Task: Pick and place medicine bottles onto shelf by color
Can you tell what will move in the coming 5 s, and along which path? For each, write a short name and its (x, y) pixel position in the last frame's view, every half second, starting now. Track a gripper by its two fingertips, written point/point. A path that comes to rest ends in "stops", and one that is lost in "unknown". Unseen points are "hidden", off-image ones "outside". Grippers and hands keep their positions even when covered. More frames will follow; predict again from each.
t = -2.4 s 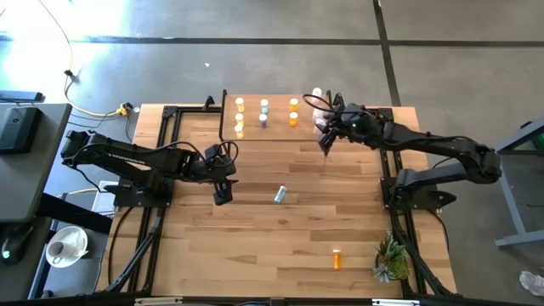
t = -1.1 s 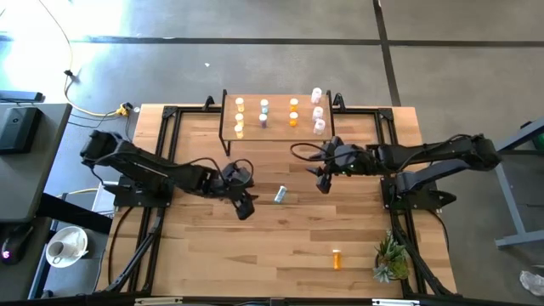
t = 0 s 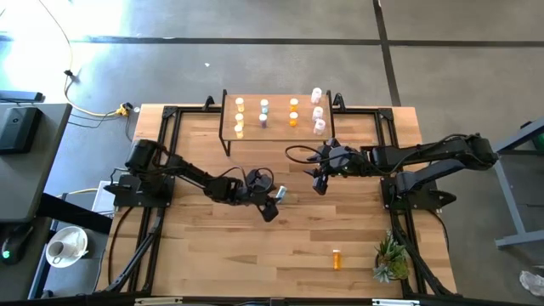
blue medicine bottle with white cap: (280, 195) (280, 195) (280, 195) (280, 195) (280, 196) (275, 195) (263, 184) (254, 181) stops
robot's left gripper: (276, 188)/(281, 197) (278, 188)/(282, 197) (281, 187)/(285, 196) (276, 190)/(280, 199) (276, 194)/(277, 199) (273, 195)/(273, 199) (262, 183)/(262, 187) (255, 181)/(254, 186) stops
robot's right gripper: (303, 170)/(307, 160) (303, 170)/(307, 160) (302, 169)/(306, 160) (302, 169)/(306, 160) (302, 169)/(306, 160) (302, 169)/(306, 160) (290, 168)/(293, 157) (269, 172)/(270, 160) (259, 183)/(258, 172) (255, 188)/(255, 176) (255, 185)/(255, 177)

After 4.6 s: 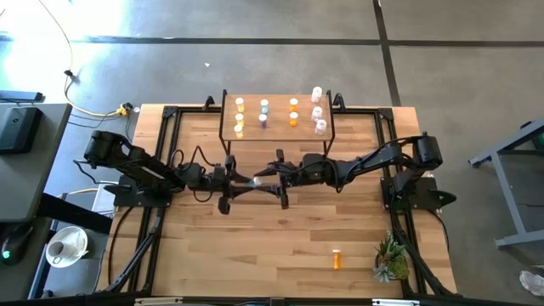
blue medicine bottle with white cap: (254, 183) (255, 182) (256, 181) (259, 174) (264, 157) (265, 129) stops
robot's right gripper: (255, 188)/(255, 176) (255, 185)/(255, 178) (256, 185)/(255, 178) (260, 176)/(260, 170) (267, 162)/(267, 155) (266, 128)/(267, 121) (262, 133)/(264, 127) stops

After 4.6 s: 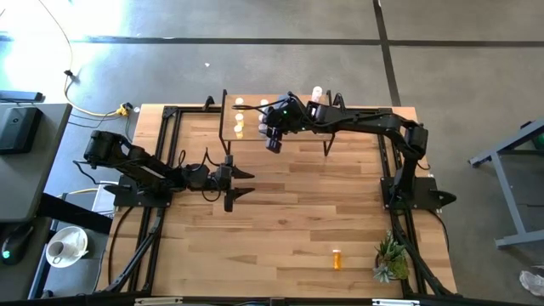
robot's right gripper: (260, 131)/(262, 125) (259, 131)/(262, 123) (264, 126)/(267, 118) (279, 145)/(282, 136) (296, 169)/(299, 160) (314, 198)/(320, 191) (329, 221)/(337, 216) (334, 244)/(343, 241) (334, 262)/(342, 259) stops

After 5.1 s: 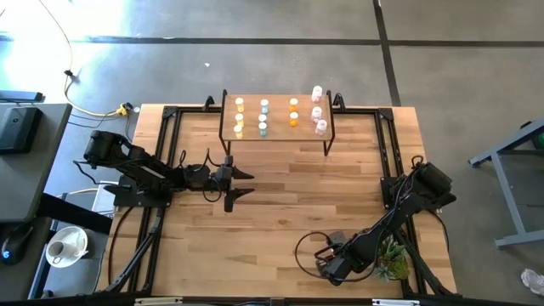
orange medicine bottle with white cap: hidden hidden hidden (290, 241) (271, 212) (266, 189) (262, 180) (261, 179) (262, 175) (262, 170) (263, 167)
robot's left gripper: (254, 179)/(255, 190) (254, 179)/(255, 190) (255, 183)/(254, 195) (255, 189)/(253, 200) (260, 183)/(257, 196) (266, 179)/(263, 193) (267, 177)/(265, 190) (266, 179)/(265, 186) (267, 179)/(266, 185) (266, 163)/(267, 169) (269, 168)/(270, 173)
robot's right gripper: (336, 266)/(344, 263) (337, 264)/(341, 261) (320, 260)/(324, 256) (293, 249)/(295, 244) (274, 215)/(275, 209) (268, 189)/(271, 183) (264, 181)/(267, 176) (263, 183)/(266, 178) (263, 186)/(266, 178) (271, 181)/(275, 170) (267, 173)/(269, 161)

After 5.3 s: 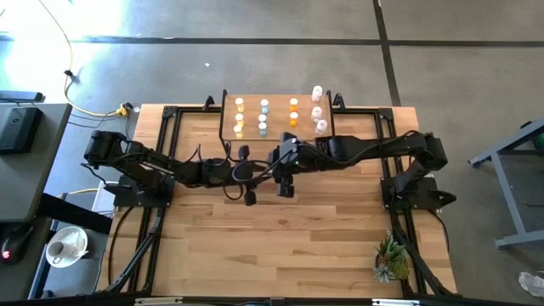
orange medicine bottle with white cap: hidden hidden hidden hidden hidden (286, 154) (304, 150) (310, 143) (301, 136) (294, 131) (293, 130)
robot's right gripper: (267, 173)/(268, 161) (269, 179)/(269, 167) (268, 178)/(269, 167) (271, 176)/(271, 170) (271, 176)/(271, 170) (278, 164)/(279, 157) (304, 141)/(306, 134) (310, 151)/(313, 145) (296, 141)/(299, 136) (290, 133)/(293, 128) (290, 130)/(293, 126)

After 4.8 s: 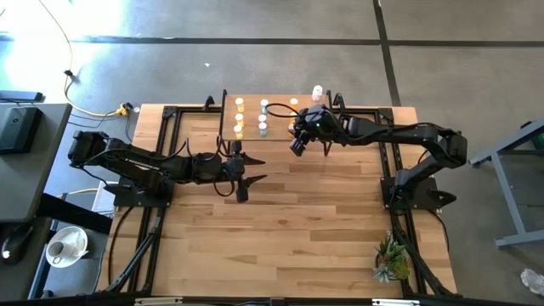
robot's left gripper: (266, 164)/(267, 175) (266, 164)/(267, 175) (265, 164)/(267, 176) (249, 175)/(249, 187) (234, 184)/(232, 195) (225, 184)/(224, 194) stops
robot's right gripper: (290, 131)/(293, 126) (290, 130)/(294, 126) (288, 129)/(293, 121) (293, 146)/(297, 137) (313, 175)/(315, 166) (330, 185)/(330, 175) (339, 178)/(340, 168) stops

